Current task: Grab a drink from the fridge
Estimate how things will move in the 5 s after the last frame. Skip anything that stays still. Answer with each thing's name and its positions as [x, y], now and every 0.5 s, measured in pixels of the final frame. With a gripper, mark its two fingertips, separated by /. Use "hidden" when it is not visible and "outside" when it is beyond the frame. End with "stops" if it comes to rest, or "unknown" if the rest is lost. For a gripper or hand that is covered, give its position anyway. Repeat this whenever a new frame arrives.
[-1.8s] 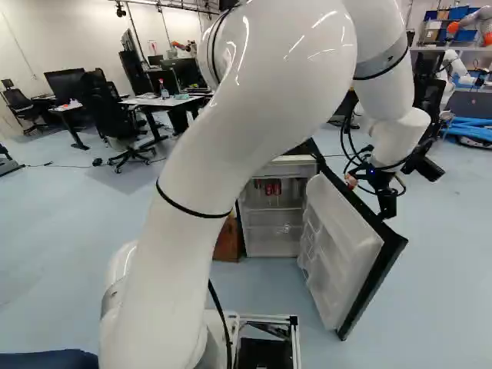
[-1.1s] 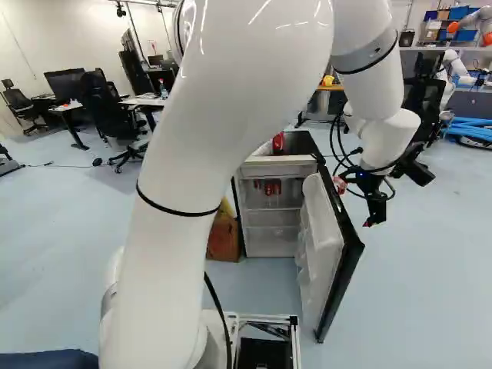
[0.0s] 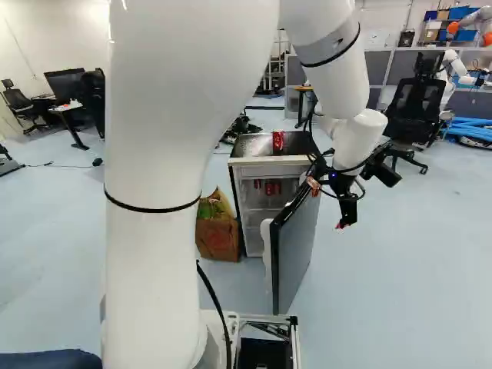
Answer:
black mini fridge door: [291, 242] [284, 241] [281, 236] [280, 233] [278, 230] [277, 226] [276, 223] [276, 221] [275, 219] [275, 216] [275, 214]
robot gripper: [314, 196]/[337, 228] [303, 197]/[325, 228] [292, 200]/[315, 228] [282, 202]/[309, 226] [272, 203]/[302, 224] [264, 203]/[296, 219] [256, 202]/[290, 212] [250, 199]/[285, 204] [244, 196]/[278, 197] [241, 192]/[274, 192] [240, 189]/[273, 188]

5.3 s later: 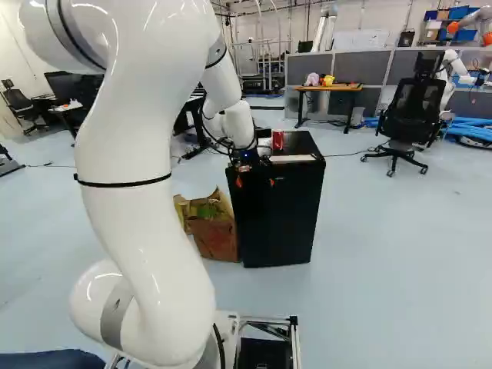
robot gripper: [240, 187]/[272, 185] [240, 184]/[271, 182] [240, 182]/[271, 181] [240, 181]/[271, 180] [239, 181]/[271, 181] [239, 181]/[270, 181] [239, 180]/[270, 181] [238, 180]/[269, 182] [238, 177]/[270, 181] [239, 168]/[276, 175] [245, 151]/[280, 157]

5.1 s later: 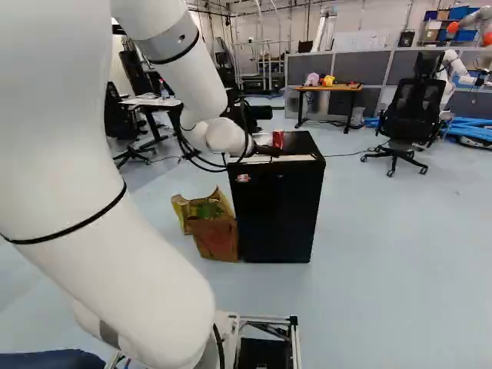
robot gripper: [246, 148]/[281, 153] [250, 140]/[283, 145] [252, 139]/[284, 144] [255, 139]/[286, 143] [259, 140]/[289, 143] [262, 138]/[291, 141] [264, 136]/[291, 138] [265, 135]/[293, 137] [267, 135]/[295, 137] stops

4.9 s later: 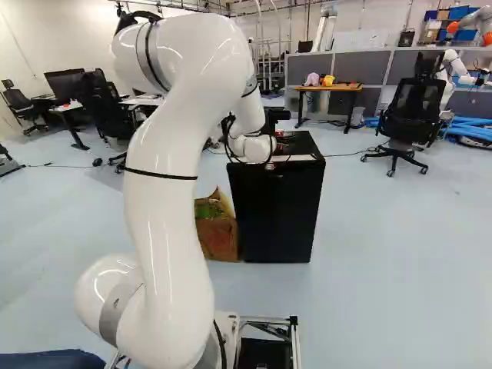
red soda can: [278, 141] [278, 141] [278, 141] [278, 140] [278, 137] [279, 134] [278, 133] [273, 134] [266, 137] [253, 144] [240, 156]
robot gripper: [270, 136]/[296, 138] [272, 138]/[290, 139] [273, 139]/[286, 140] [273, 137]/[285, 138] [273, 134]/[286, 135] [274, 131]/[287, 131] [273, 130]/[286, 131] [268, 131]/[281, 132] [259, 134]/[273, 135] [246, 141]/[261, 142] [232, 153]/[248, 153]

